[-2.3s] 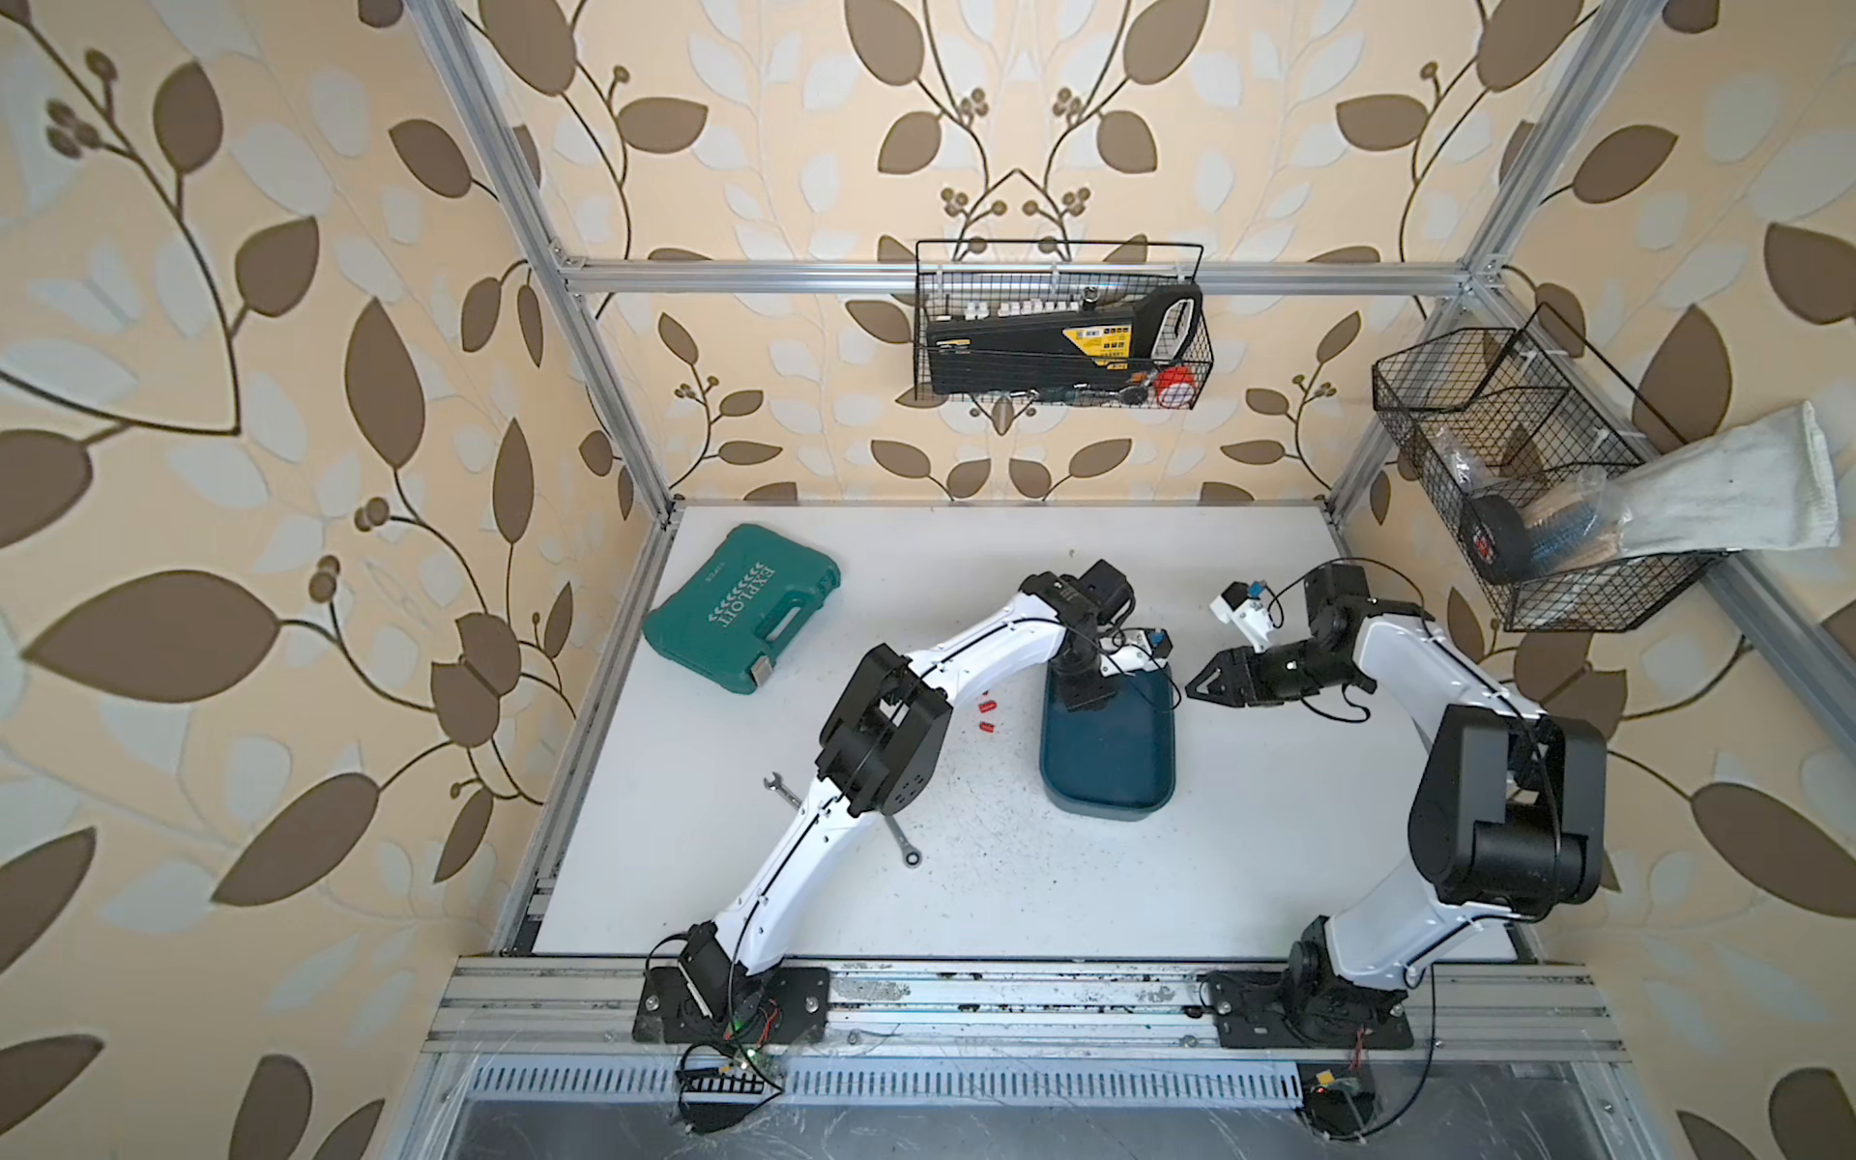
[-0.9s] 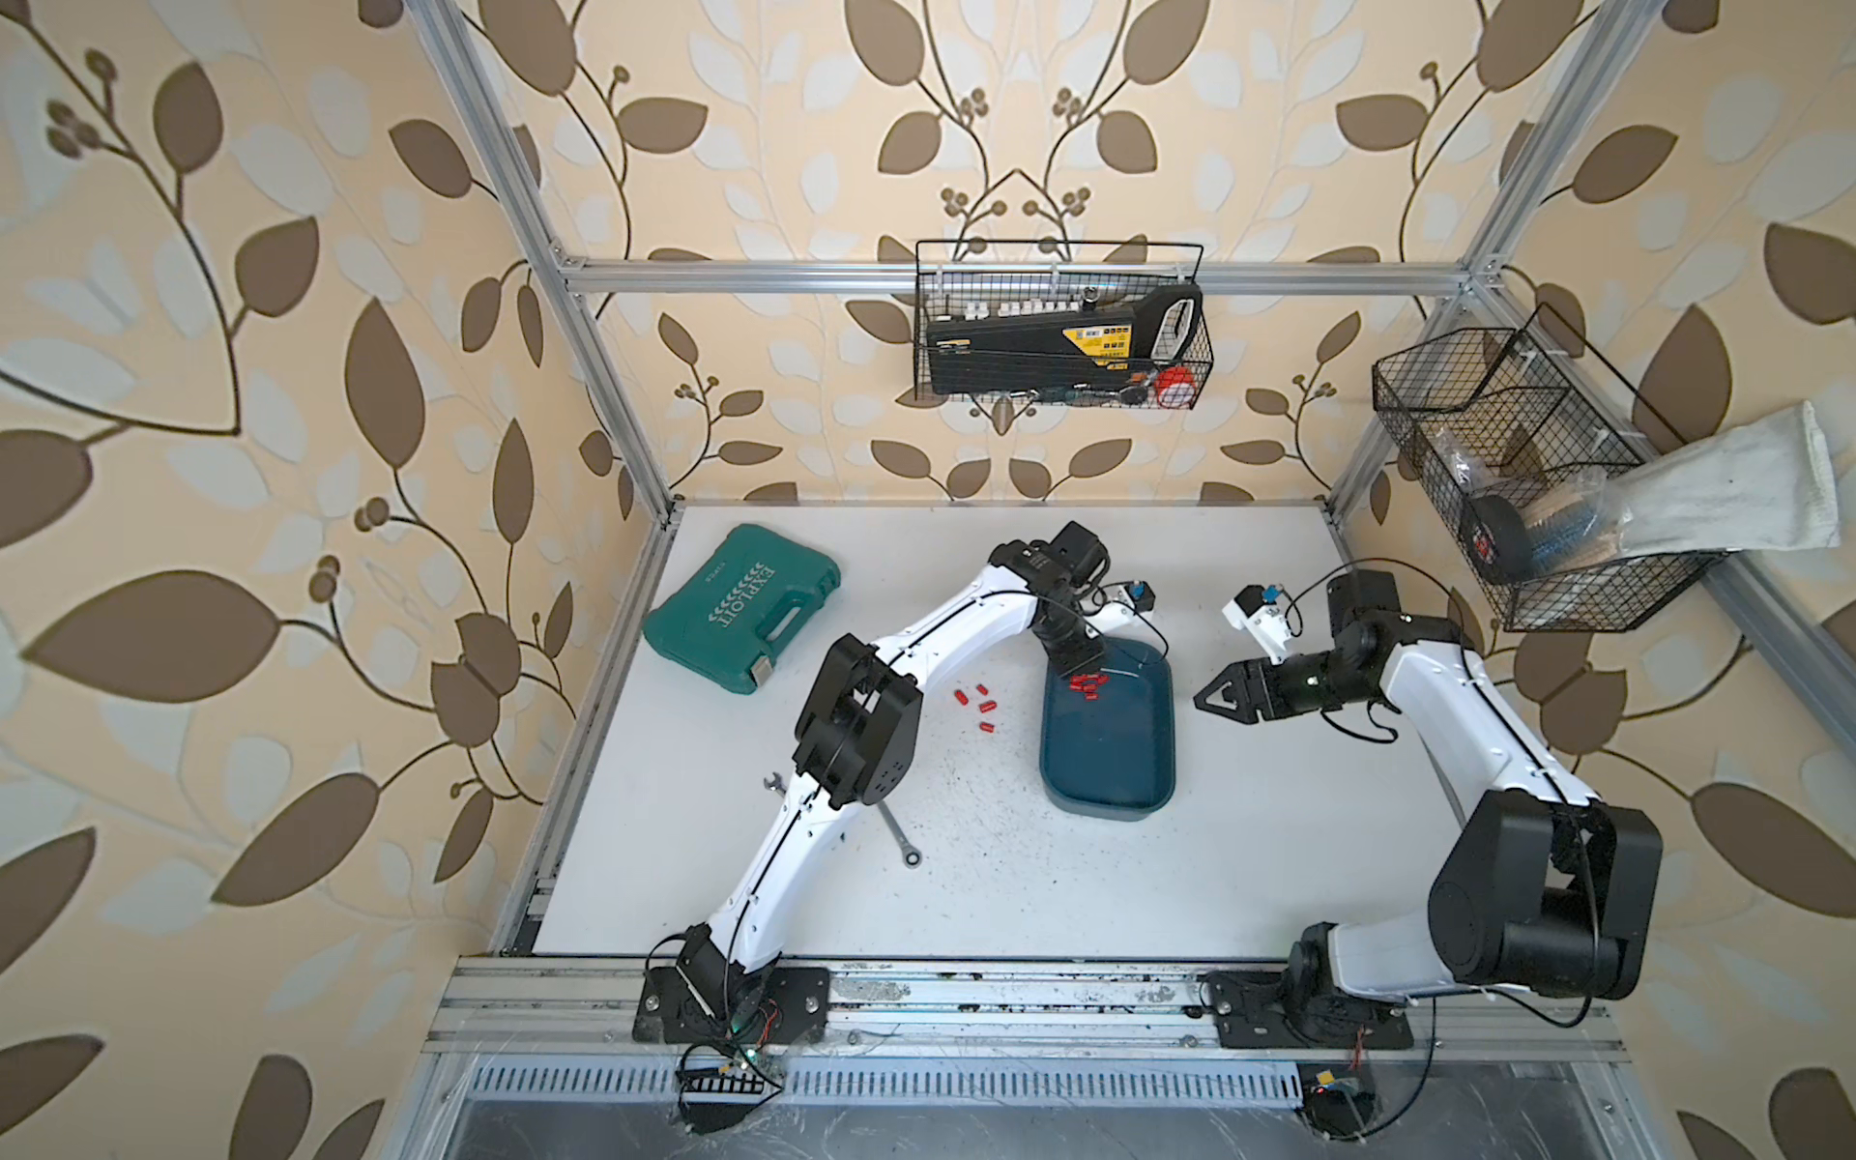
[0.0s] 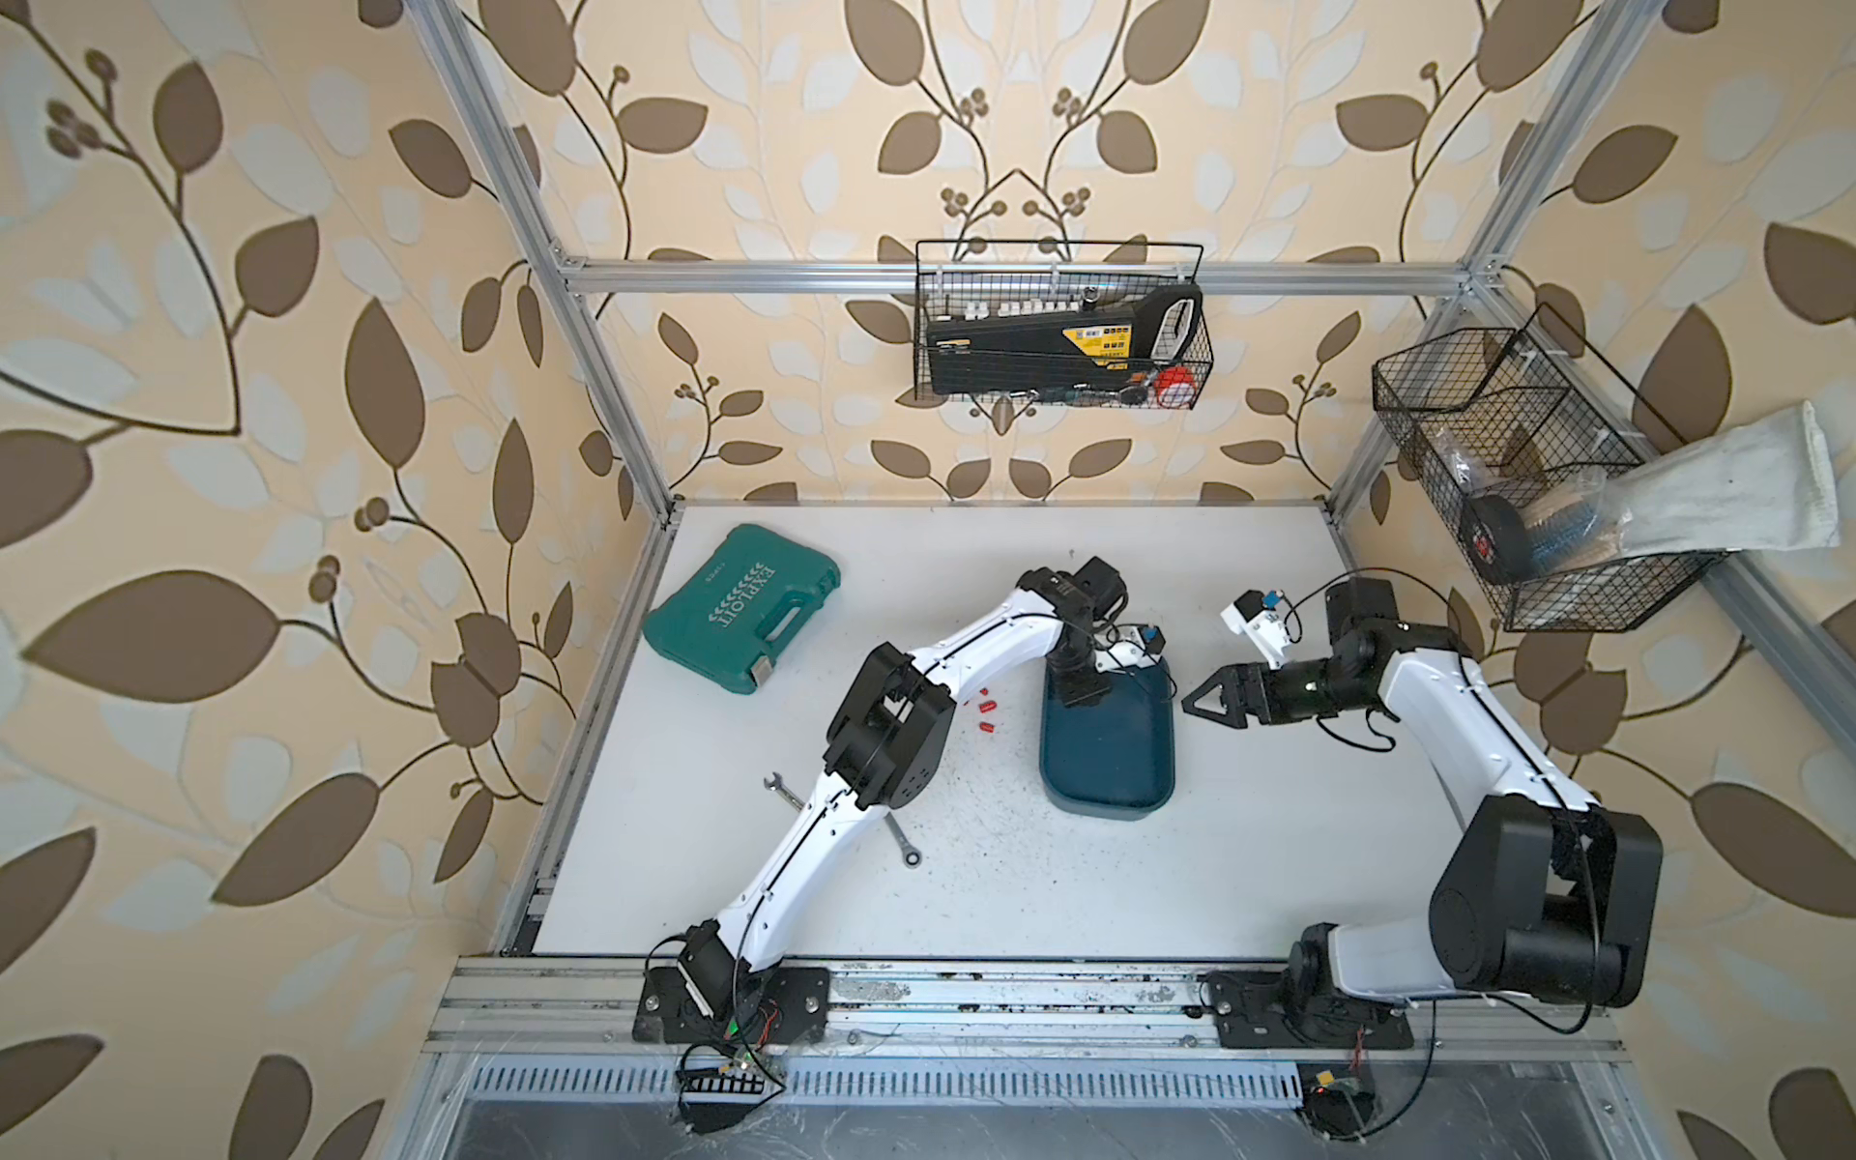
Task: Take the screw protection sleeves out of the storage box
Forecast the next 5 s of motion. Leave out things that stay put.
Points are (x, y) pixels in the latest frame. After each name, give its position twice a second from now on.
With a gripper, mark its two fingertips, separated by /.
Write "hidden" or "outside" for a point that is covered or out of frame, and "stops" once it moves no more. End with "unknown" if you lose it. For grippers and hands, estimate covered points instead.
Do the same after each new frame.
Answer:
small red sleeve: hidden hidden hidden (1096, 693) (1096, 693) (1097, 693) (1099, 693) (1036, 684) (982, 692) (969, 699) (969, 699)
robot's left gripper: (1092, 694)/(1096, 705) (1092, 700)/(1092, 702) (1101, 686)/(1102, 688) (1048, 673)/(1049, 675) (962, 645)/(991, 674) (949, 633)/(981, 665) (944, 639)/(977, 673) (898, 647)/(938, 688) (864, 639)/(908, 680) (876, 646)/(916, 688) (933, 665)/(955, 712)
robot's right gripper: (1185, 705)/(1222, 702) (1185, 704)/(1222, 701) (1187, 702)/(1225, 696) (1185, 703)/(1221, 696) (1113, 712)/(1129, 689) (1099, 714)/(1108, 697) (1102, 702)/(1103, 700) (1037, 683)/(1037, 680) (980, 698)/(982, 694) (982, 702)/(993, 682) (1095, 685)/(1107, 656)

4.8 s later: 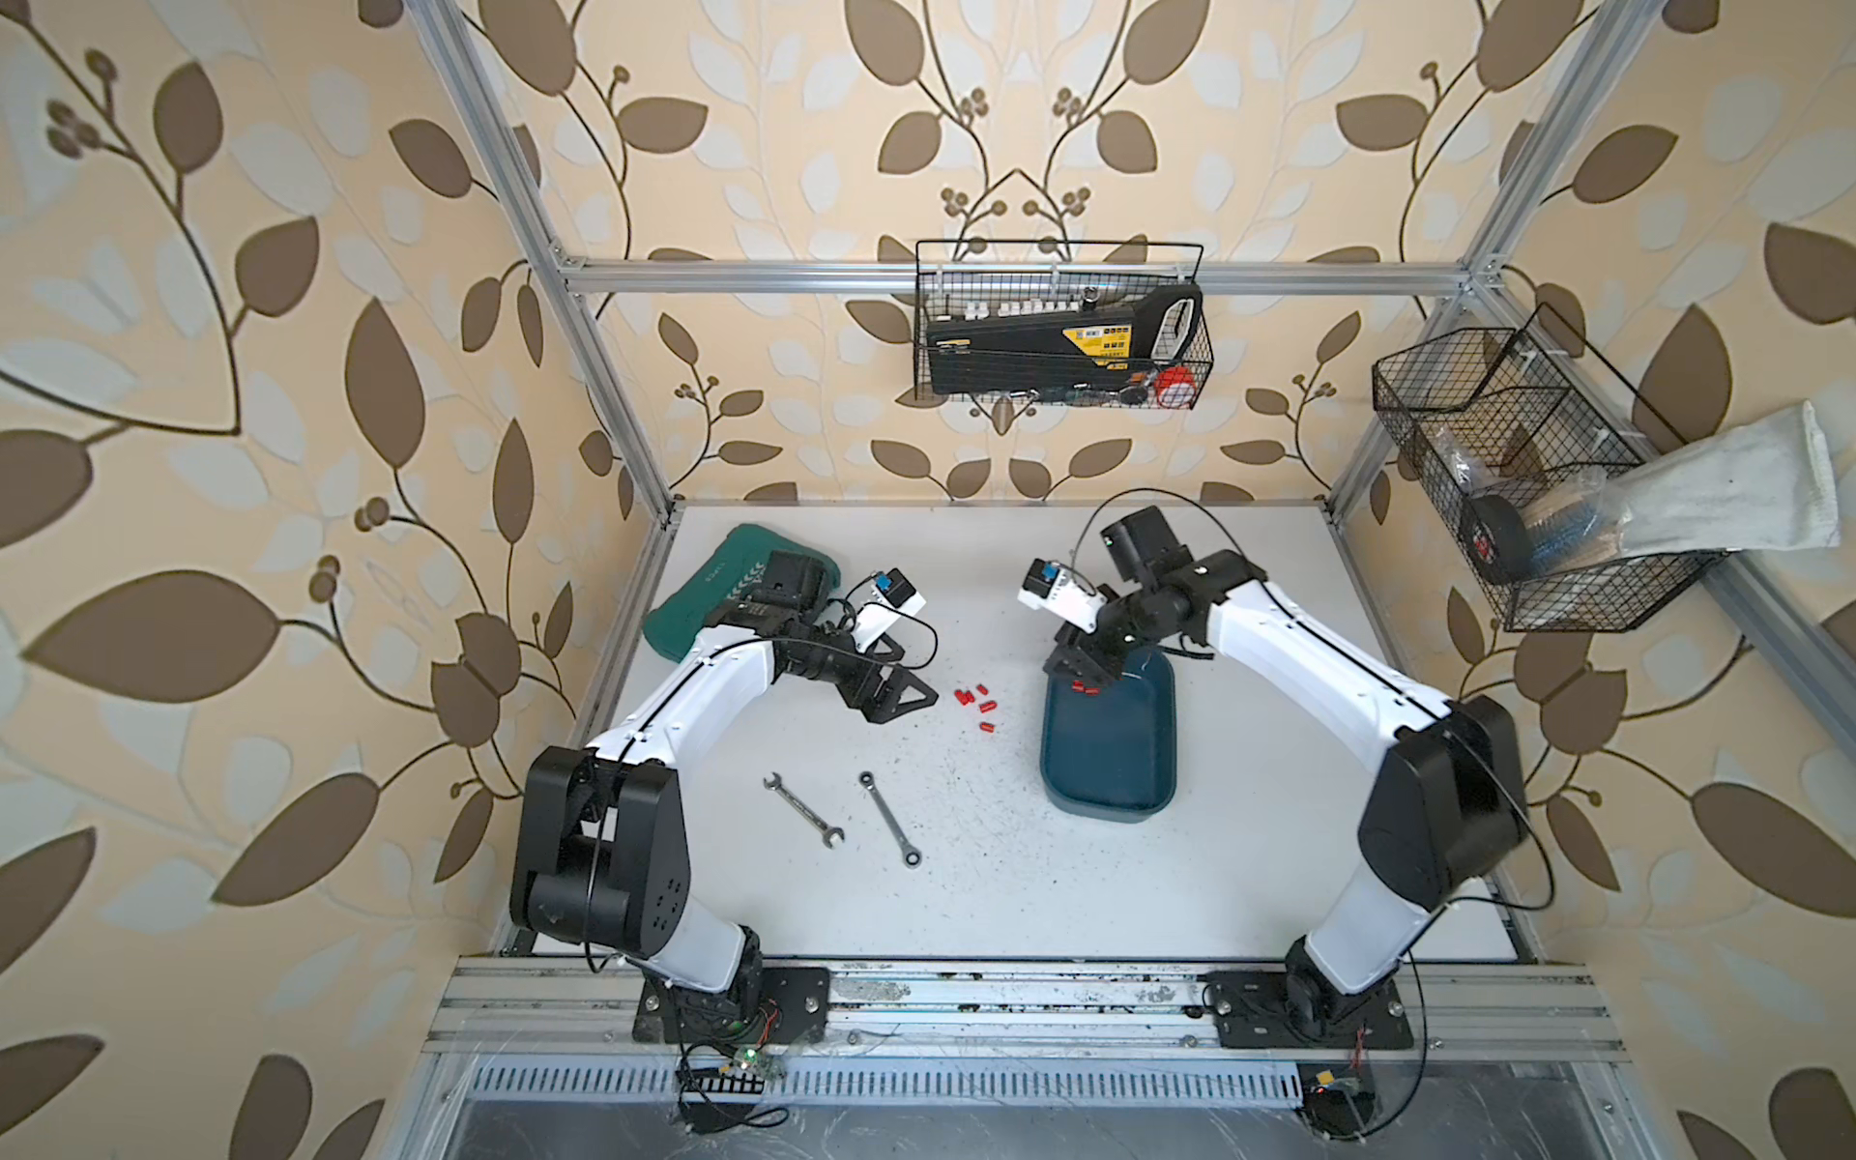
small red sleeve: (1090, 690) (1090, 690) (1090, 690) (1090, 688) (1090, 687) (1093, 685) (1024, 687) (977, 708) stops
robot's left gripper: (904, 656)/(936, 699) (952, 680)/(964, 733) (956, 682)/(961, 743) (956, 685)/(960, 745) (954, 685)/(959, 747) (949, 685)/(954, 747) (913, 673)/(922, 735) (907, 668)/(915, 734) (915, 660)/(923, 726) (979, 679)/(995, 738) (973, 671)/(994, 730)
robot's right gripper: (1046, 672)/(1058, 644) (1111, 698)/(1119, 667) (1109, 701)/(1111, 670) (1105, 688)/(1105, 668) (1108, 685)/(1108, 682) (1115, 690)/(1115, 687) (1027, 691)/(1027, 688) (980, 711)/(983, 704) (987, 698)/(997, 678) (1097, 684)/(1107, 656) (1109, 720)/(1115, 693)

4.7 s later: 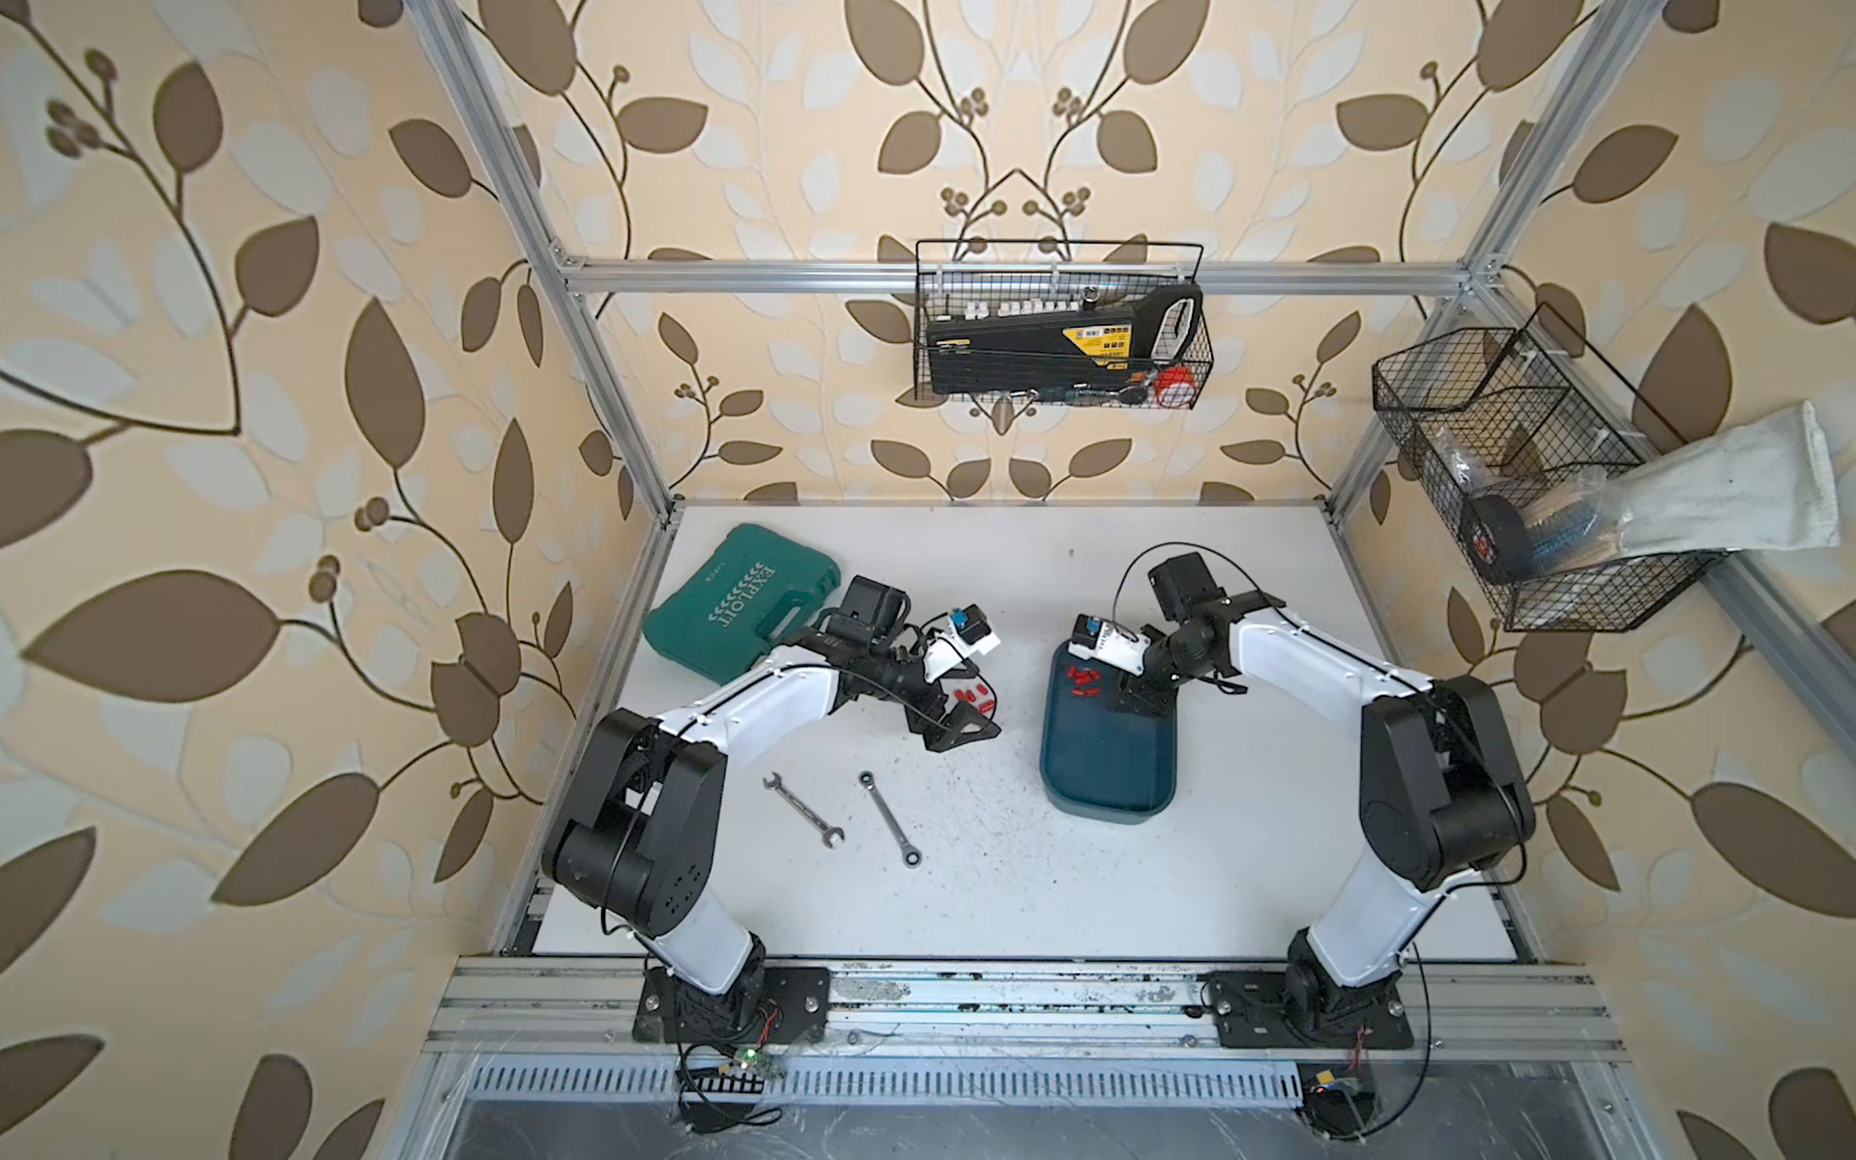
small red sleeve: (1093, 679) (1093, 680) (1093, 684) (1095, 683) (1078, 677) (990, 690) (976, 717) stops
robot's left gripper: (978, 675)/(998, 731) (973, 671)/(993, 730) (971, 675)/(990, 736) (967, 673)/(986, 735) (936, 657)/(954, 719) (889, 658)/(915, 715) (887, 653)/(913, 710) (896, 654)/(919, 710) (966, 662)/(980, 727) (984, 666)/(1007, 725) (981, 665)/(1004, 726)
robot's right gripper: (1108, 708)/(1116, 679) (1105, 713)/(1111, 688) (1094, 704)/(1098, 684) (1095, 696)/(1096, 693) (1086, 686)/(1086, 683) (988, 693)/(989, 691) (970, 721)/(973, 710) (991, 692)/(999, 670) (1096, 692)/(1110, 667) stops

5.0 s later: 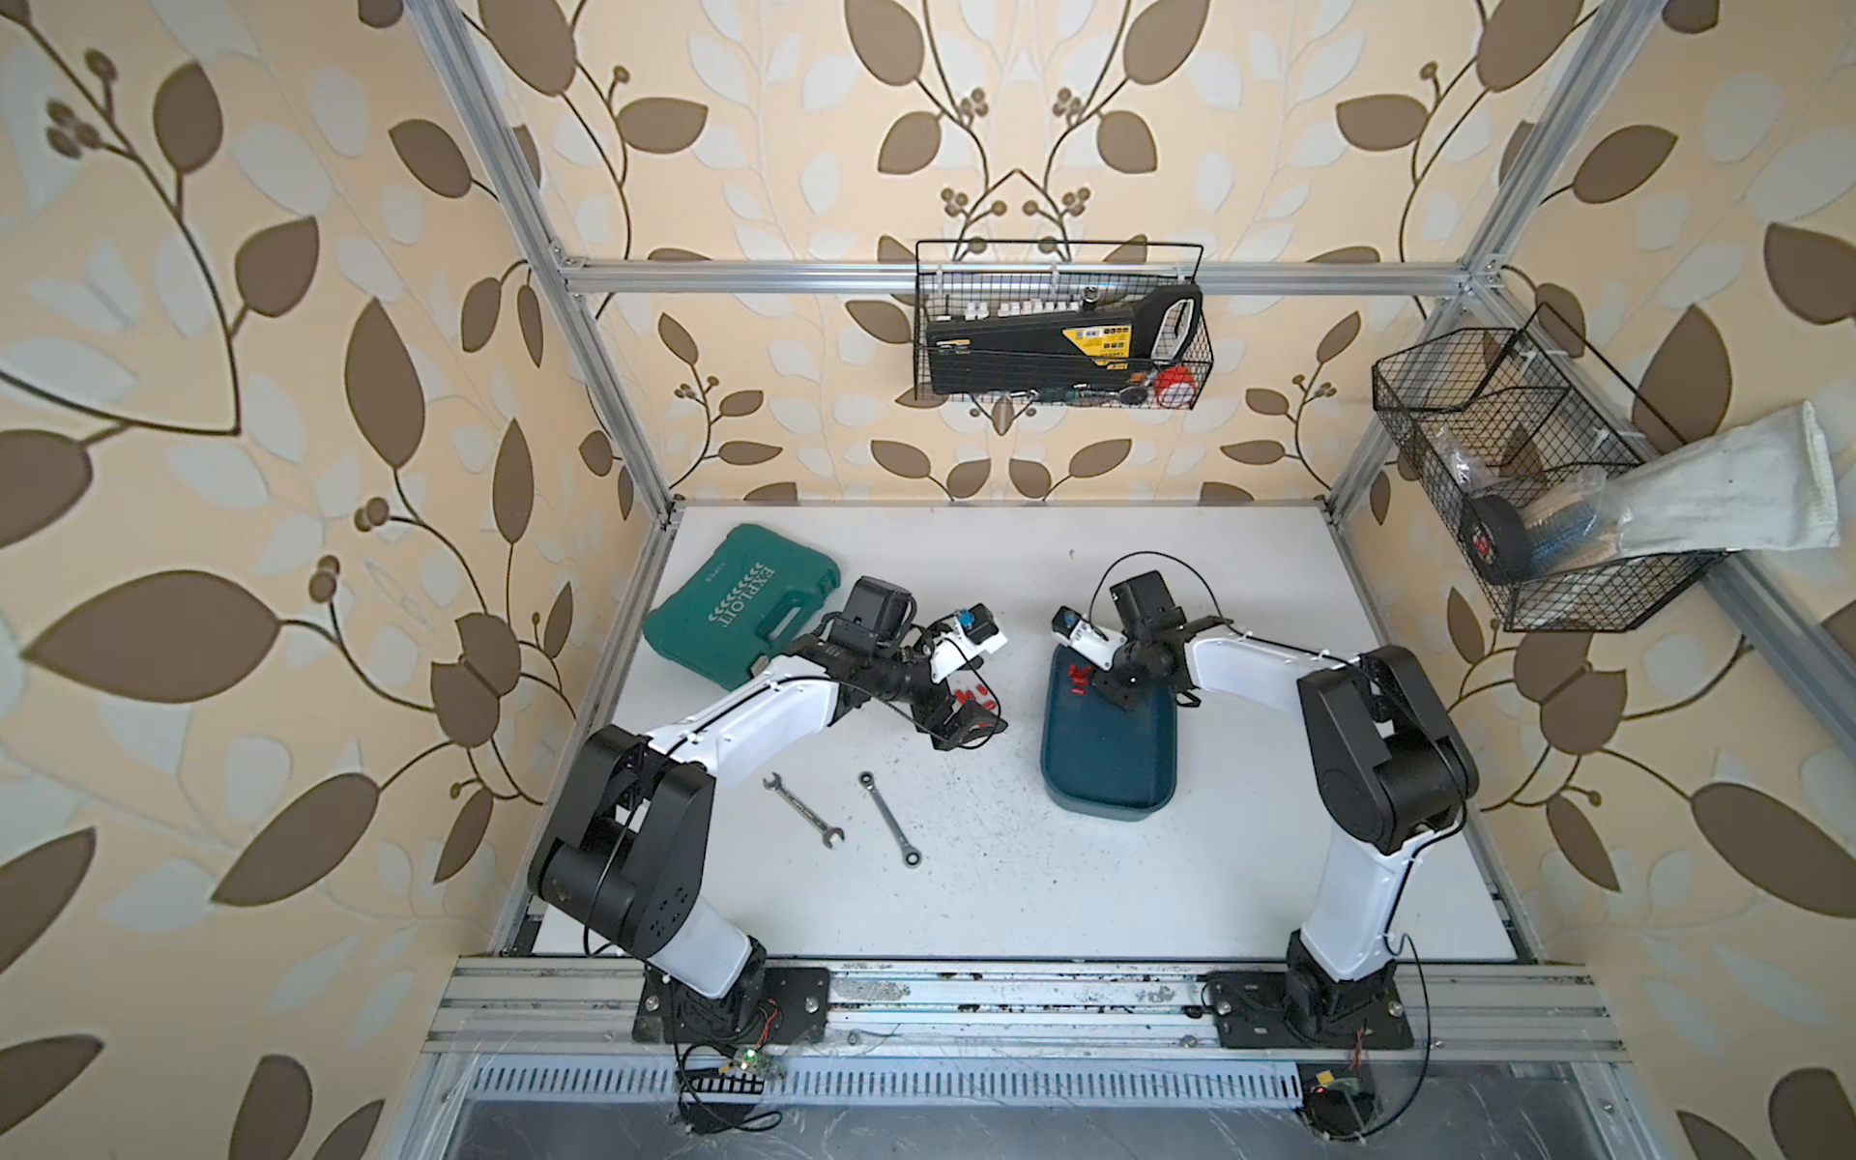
small red sleeve: (1082, 687) (1085, 684) (1093, 673) (1011, 687) (996, 711) stops
robot's left gripper: (981, 665)/(1004, 726) (978, 666)/(1001, 728) (952, 656)/(974, 718) (911, 666)/(932, 728) (911, 670)/(931, 732) (914, 672)/(933, 734) (964, 645)/(977, 708) (1006, 685)/(1013, 749) (1009, 717)/(1008, 779) (1061, 697)/(1065, 736) (1065, 679)/(1070, 702)
robot's right gripper: (1094, 685)/(1105, 666) (1094, 671)/(1095, 669) (1103, 660)/(1104, 658) (998, 686)/(999, 683) (997, 715)/(998, 712) (1005, 704)/(1012, 685) (1102, 668)/(1117, 645) (1162, 682)/(1195, 665) (1124, 695)/(1151, 687) (1148, 662)/(1175, 657) (1176, 652)/(1205, 648)

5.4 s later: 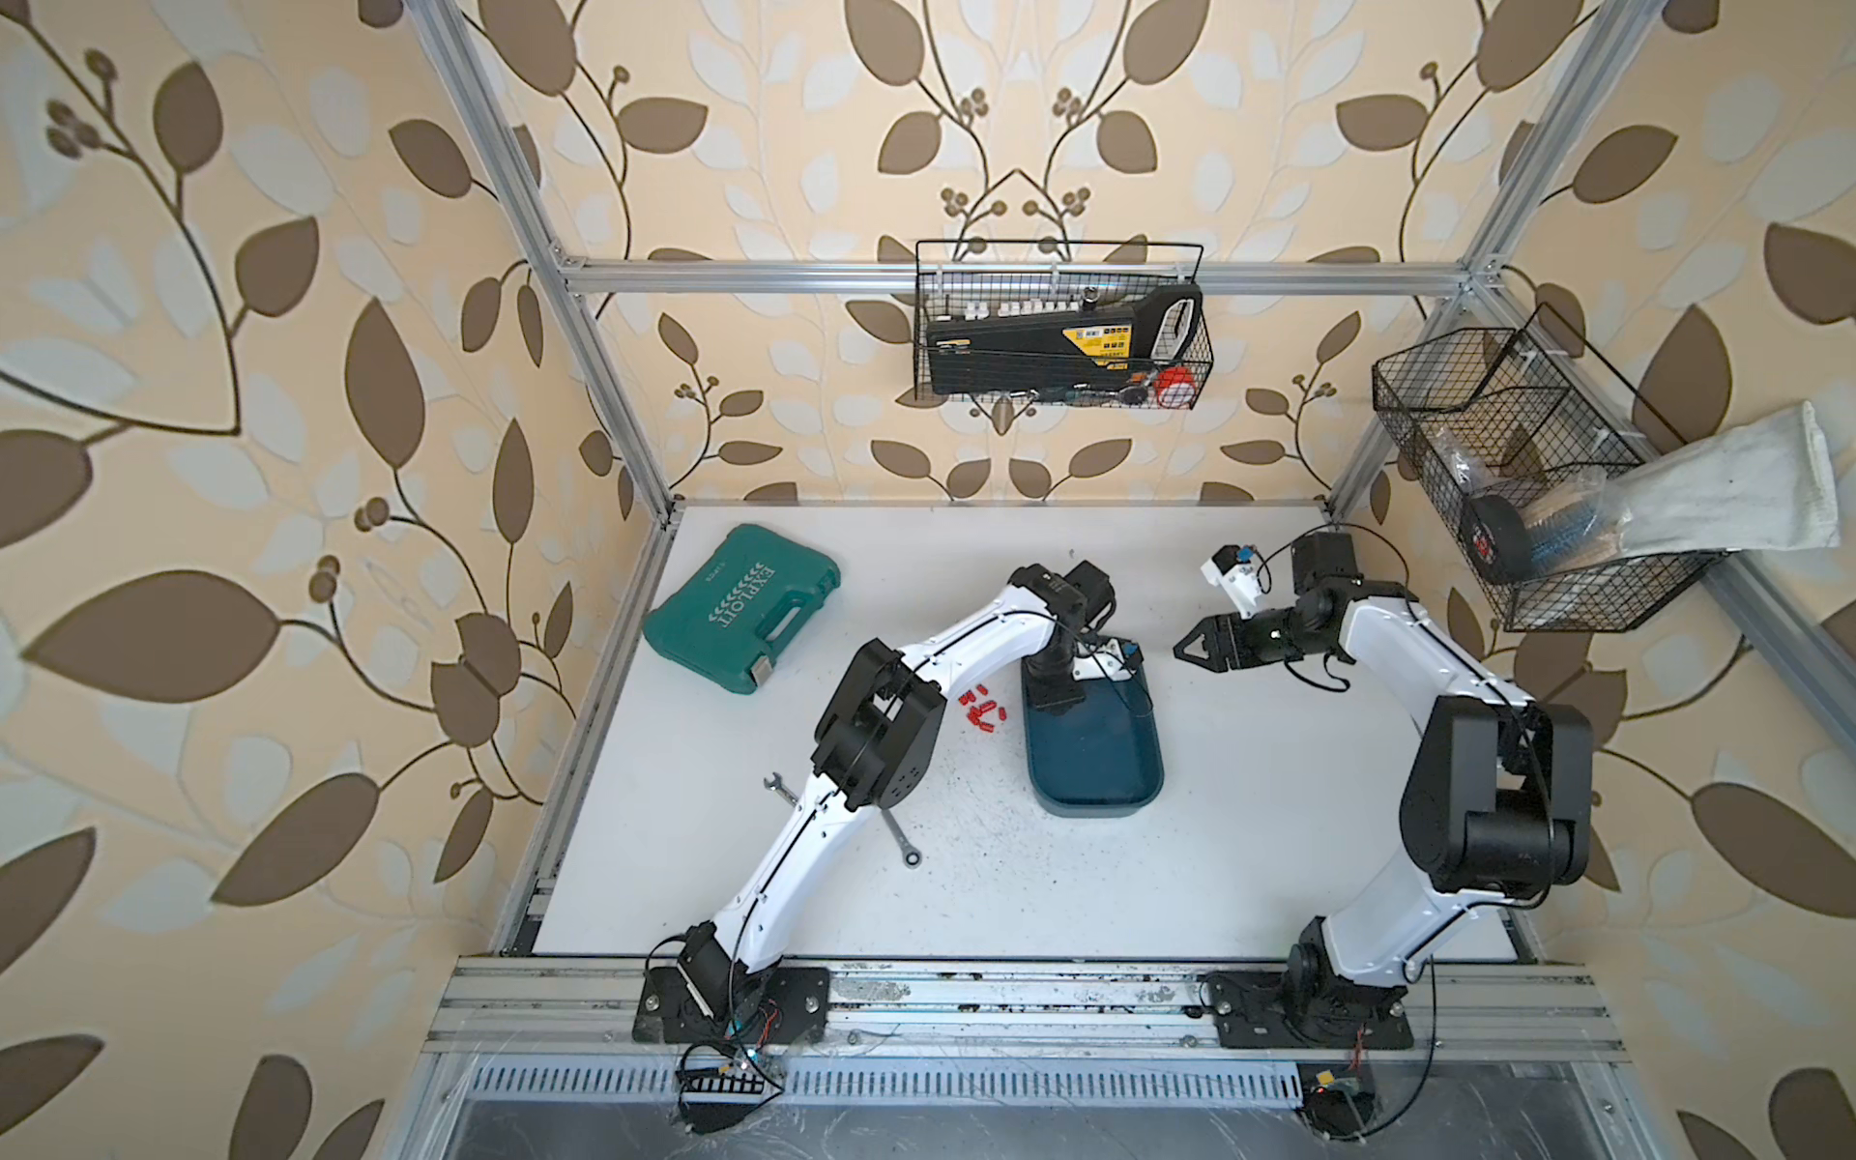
robot's left gripper: (1054, 693)/(1060, 714) (1050, 688)/(1055, 711) (1053, 704)/(1053, 706) (1066, 693)/(1066, 695) (974, 700)/(975, 702) (960, 715)/(963, 719) (958, 702)/(970, 722) (934, 690)/(952, 728) (912, 676)/(939, 725) stops
robot's right gripper: (1176, 651)/(1205, 647) (1178, 652)/(1206, 648) (1179, 652)/(1206, 648) (1179, 652)/(1207, 648) (1166, 659)/(1192, 648) (1144, 689)/(1168, 672) (1144, 688)/(1168, 669) (1088, 720)/(1102, 685) (1059, 717)/(1065, 690) (1049, 704)/(1054, 678) (1049, 694)/(1049, 690)

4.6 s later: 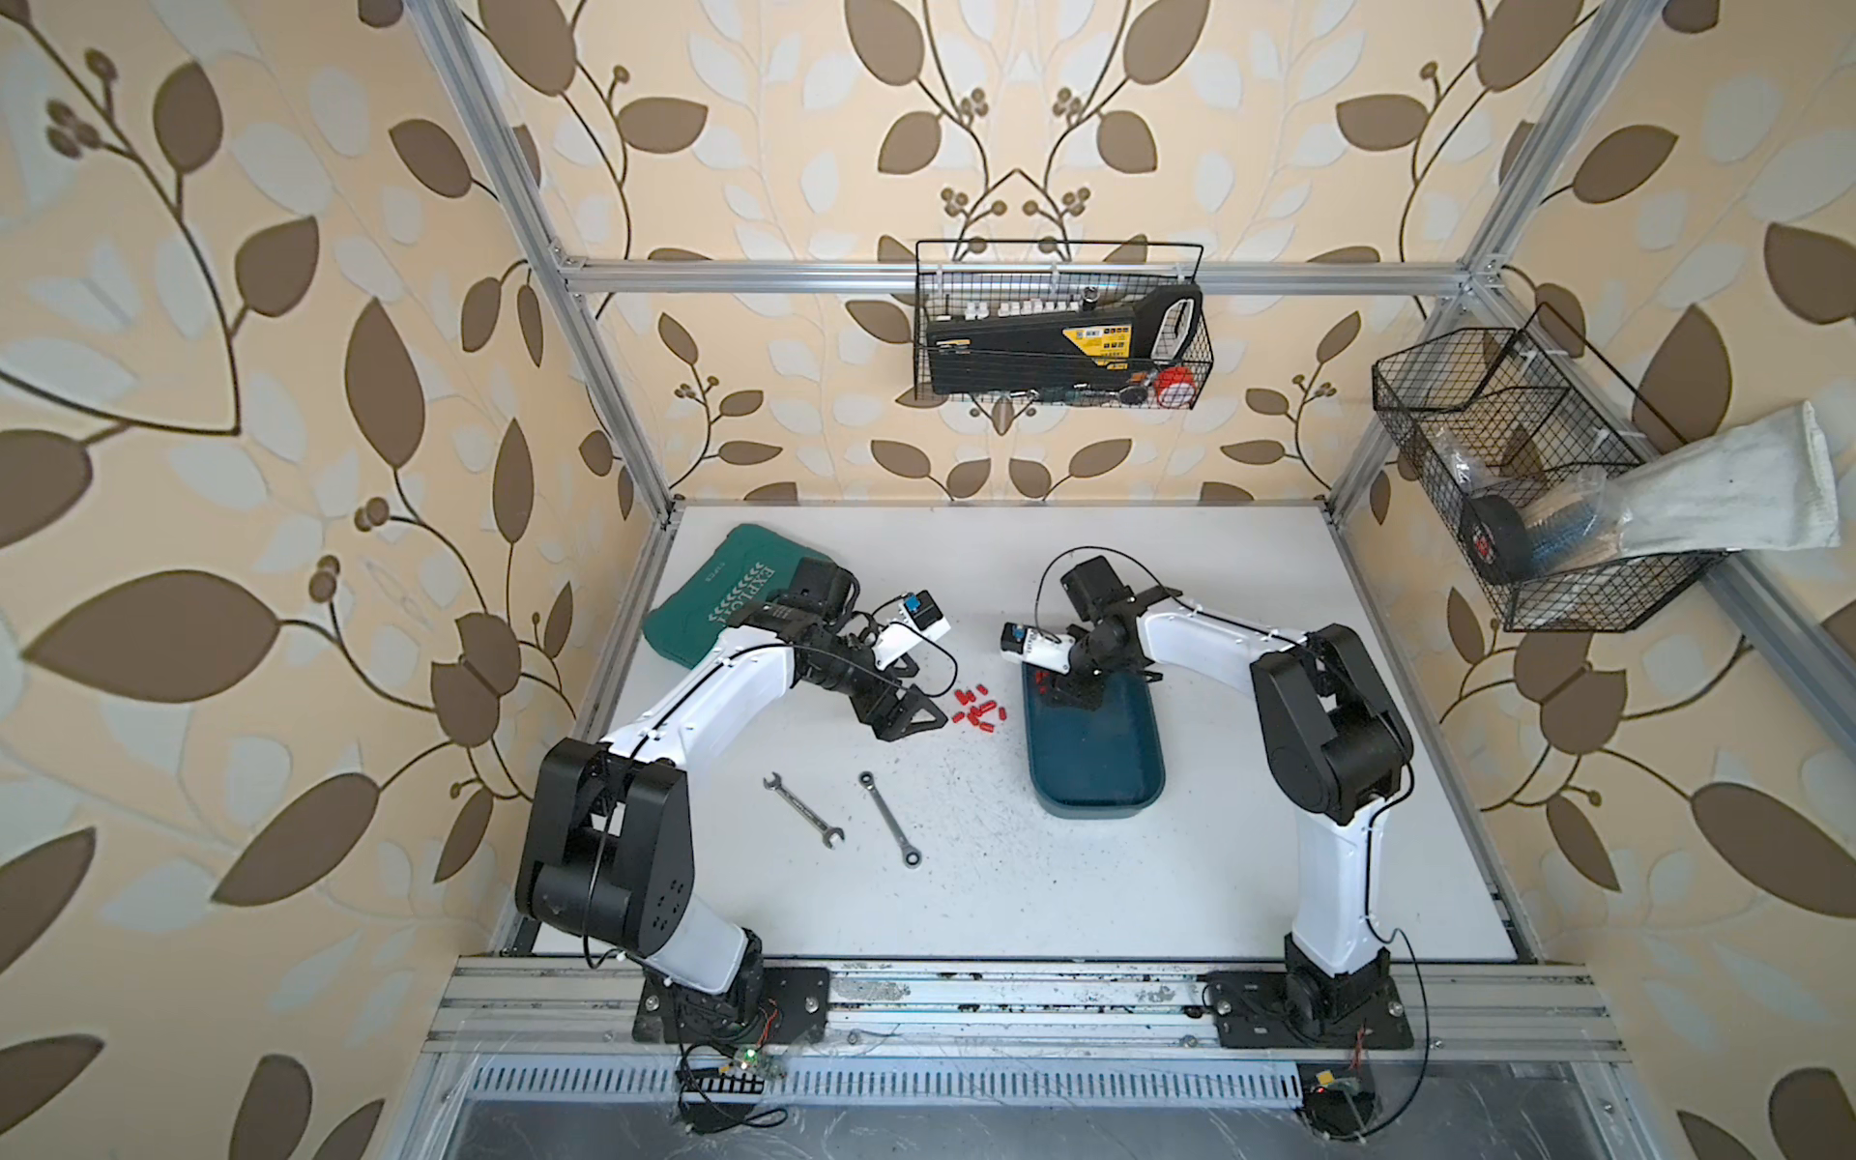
small red sleeve: (1044, 684) (1047, 687) (1053, 684) (1008, 710) (971, 730) stops
robot's left gripper: (916, 673)/(943, 721) (914, 672)/(941, 720) (905, 665)/(935, 713) (858, 641)/(895, 683) (840, 624)/(882, 664) (849, 621)/(887, 659) (944, 665)/(959, 722) (949, 681)/(962, 738) (947, 685)/(960, 741) (942, 684)/(957, 742) (909, 670)/(929, 729)
robot's right gripper: (1048, 703)/(1053, 679) (1051, 695)/(1052, 692) (1064, 696)/(1065, 693) (983, 718)/(983, 715) (973, 732)/(974, 723) (984, 714)/(987, 690) (1069, 698)/(1074, 667) (1058, 704)/(1061, 672) (1053, 691)/(1054, 673) (1064, 694)/(1064, 692) (1031, 699)/(1031, 696)

